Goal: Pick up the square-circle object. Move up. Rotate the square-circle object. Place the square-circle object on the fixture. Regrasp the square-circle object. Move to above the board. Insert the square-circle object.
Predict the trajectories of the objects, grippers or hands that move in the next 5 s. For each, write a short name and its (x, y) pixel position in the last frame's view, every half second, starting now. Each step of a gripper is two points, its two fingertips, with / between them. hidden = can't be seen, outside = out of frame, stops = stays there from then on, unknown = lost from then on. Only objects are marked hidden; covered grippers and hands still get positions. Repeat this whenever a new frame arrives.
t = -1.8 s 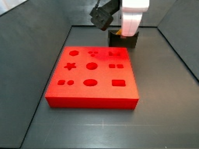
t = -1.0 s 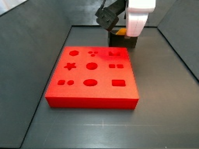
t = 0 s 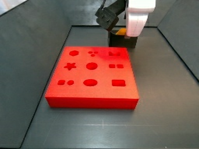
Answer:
orange square-circle peg: (123, 34) (123, 34) (123, 34) (123, 34) (123, 34) (122, 27) (114, 15) (101, 2) (88, 0) (87, 0) (86, 1)
gripper: (128, 38)/(127, 21) (128, 38)/(127, 21) (128, 38)/(127, 21) (128, 38)/(127, 21) (128, 38)/(127, 21) (127, 29)/(126, 20) (119, 15)/(119, 8) outside outside outside outside

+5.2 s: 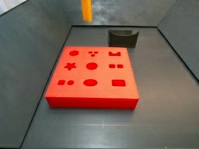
orange square-circle peg: (86, 1) (87, 1) (87, 1) (87, 3) (87, 12) (88, 24) (88, 27) stops
gripper: outside outside outside outside (82, 3)/(92, 3) (83, 17)/(92, 17) (84, 20)/(93, 20) (84, 20)/(93, 20) (78, 13)/(99, 12) (76, 1)/(98, 0) (77, 2)/outside

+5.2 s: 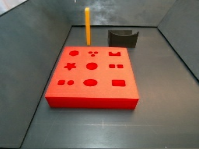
orange square-circle peg: (88, 27) (88, 27) (88, 27) (88, 27) (88, 27) (88, 27) (88, 27) (88, 27) (88, 27) (87, 27) (88, 19)
gripper: (77, 2)/outside (79, 3)/outside (83, 4)/outside (87, 4)/outside (91, 4)/outside (94, 3)/outside (97, 2)/outside (98, 1)/(77, 1) (97, 6)/(76, 6) (97, 20)/(78, 20) (93, 13)/(84, 14)

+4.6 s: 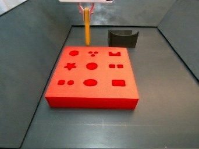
orange square-circle peg: (87, 27) (88, 17) (87, 3) (86, 0) hidden (85, 0) (87, 0) (89, 0) (91, 0) (90, 7) (86, 18)
gripper: (94, 21)/(82, 21) (93, 10)/(84, 11) outside outside outside outside outside outside outside outside (97, 10)/(85, 6)

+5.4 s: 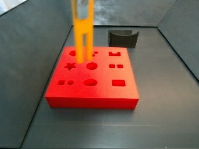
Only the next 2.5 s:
orange square-circle peg: (83, 26) (67, 36) (65, 46) (63, 53) (61, 57) (60, 66)
gripper: (87, 19)/(79, 14) (63, 33)/(61, 25) (60, 43)/(65, 35) (55, 52)/(60, 43) (54, 54)/(60, 45) (53, 65)/(59, 56)

